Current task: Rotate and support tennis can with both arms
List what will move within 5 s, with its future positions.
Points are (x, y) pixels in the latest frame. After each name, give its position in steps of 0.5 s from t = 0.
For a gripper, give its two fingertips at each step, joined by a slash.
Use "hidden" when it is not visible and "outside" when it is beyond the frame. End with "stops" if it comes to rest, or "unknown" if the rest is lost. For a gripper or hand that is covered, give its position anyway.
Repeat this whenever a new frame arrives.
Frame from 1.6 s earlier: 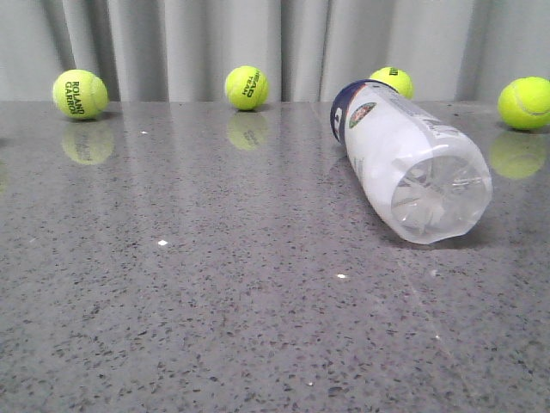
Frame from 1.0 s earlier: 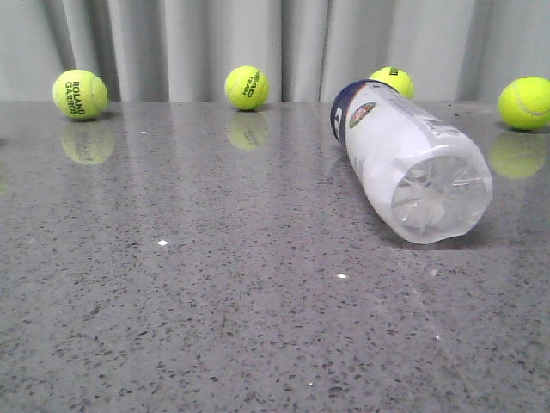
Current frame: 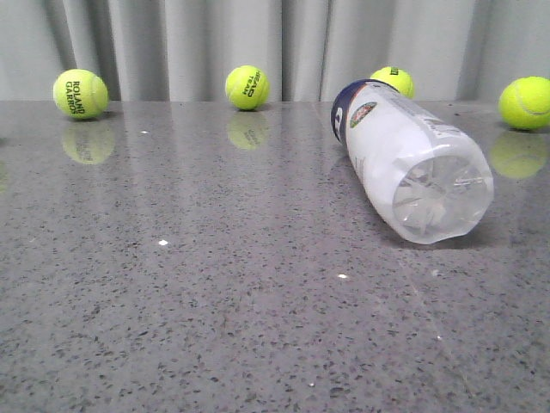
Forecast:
white and blue tennis can: (407, 158) (407, 158) (407, 158) (407, 158) (404, 158) (402, 158) (394, 137) (383, 102) (356, 70) (296, 98) (278, 132)
robot's right gripper: outside outside outside outside (407, 13)/(485, 27) (338, 91)/(406, 108) (331, 136)/(397, 150) (333, 132)/(390, 144) (290, 63)/(323, 53) (247, 122)/(247, 93) (245, 149)/(245, 119)

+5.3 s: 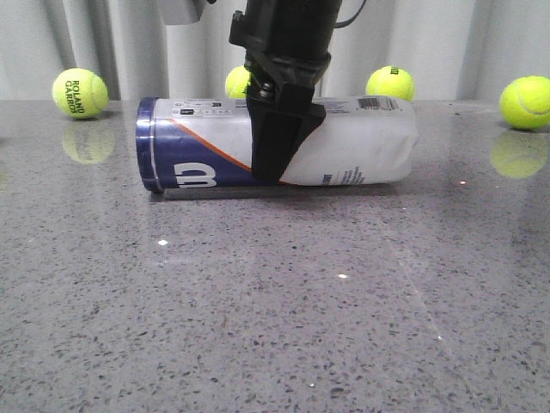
robot's right gripper: (242, 158)/(246, 124) (249, 161)/(252, 129) (268, 106)/(282, 79) (337, 4)/(369, 4) outside outside outside outside outside outside outside

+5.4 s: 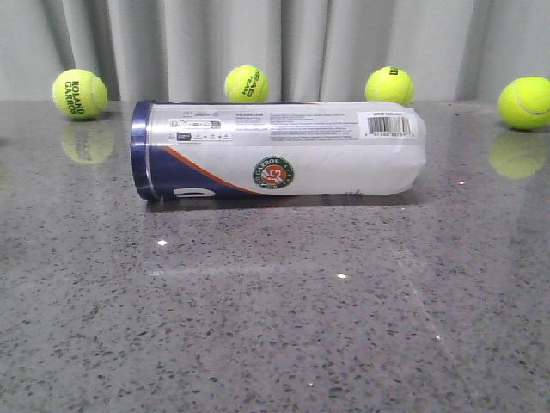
white and blue tennis can: (277, 150) (277, 150) (277, 150) (277, 150) (277, 150) (284, 144) (279, 119) (224, 33) (195, 40) (171, 62) (180, 55)
robot's left gripper: outside outside (36, 101)/(67, 49) (116, 140)/(143, 89) (160, 153)/(185, 103) (175, 126)/(184, 106) (189, 87)/(191, 81) outside outside outside outside

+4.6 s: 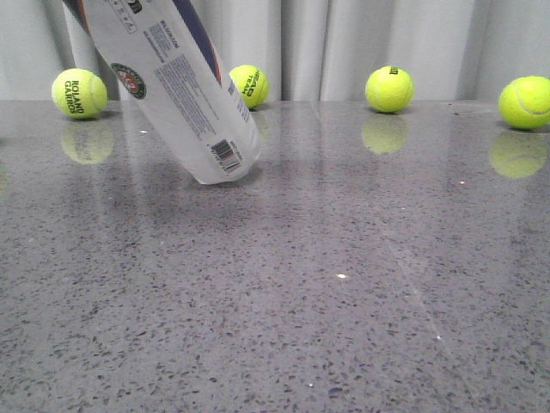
white and blue tennis can: (166, 65) (183, 52) (209, 49) (227, 50) (233, 50) stops

